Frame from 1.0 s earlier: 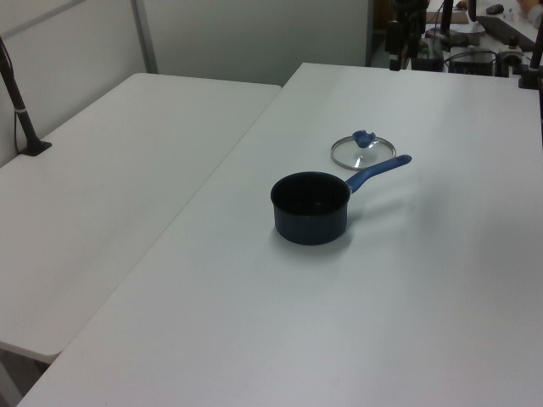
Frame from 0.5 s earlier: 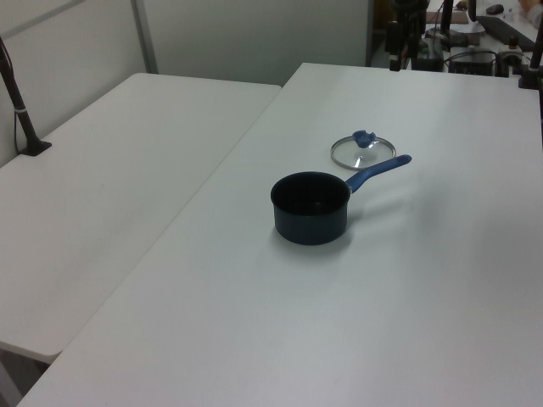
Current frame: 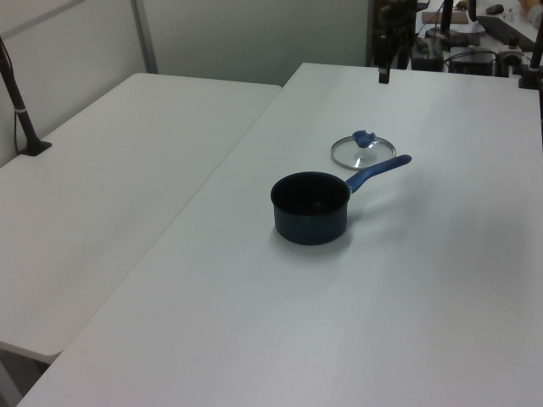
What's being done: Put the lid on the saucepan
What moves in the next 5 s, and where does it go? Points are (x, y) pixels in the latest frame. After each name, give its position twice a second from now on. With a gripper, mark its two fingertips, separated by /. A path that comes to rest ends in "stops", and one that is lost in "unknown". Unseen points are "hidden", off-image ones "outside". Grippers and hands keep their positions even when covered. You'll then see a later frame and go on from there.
glass lid with blue knob: (363, 151) (363, 151) (363, 151) (363, 151) (365, 150) (365, 134) (349, 139) (329, 165) (319, 182) (316, 188) (316, 190)
gripper: (401, 71)/(385, 84) (387, 103)/(368, 117) (374, 125)/(357, 139) (370, 130)/(355, 144) (367, 133)/(357, 143) (371, 119)/(362, 129) (349, 115)/(339, 125) (331, 145)/(321, 158) (320, 161)/(308, 174) (318, 166)/(306, 180) (317, 169)/(306, 183)

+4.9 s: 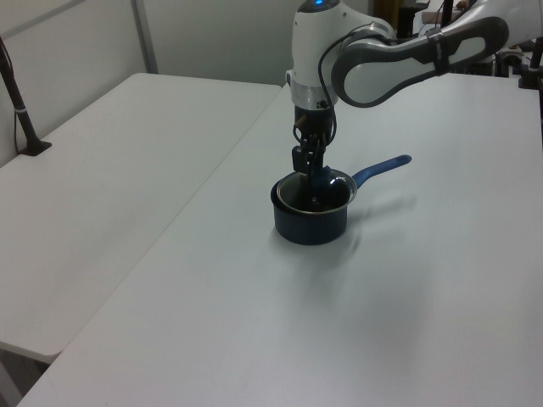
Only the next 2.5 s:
gripper: (317, 169)/(306, 182) (312, 170)/(300, 184) (312, 170)/(298, 186) (321, 139)/(301, 158) (383, 90)/(363, 107) (401, 76)/(384, 93)

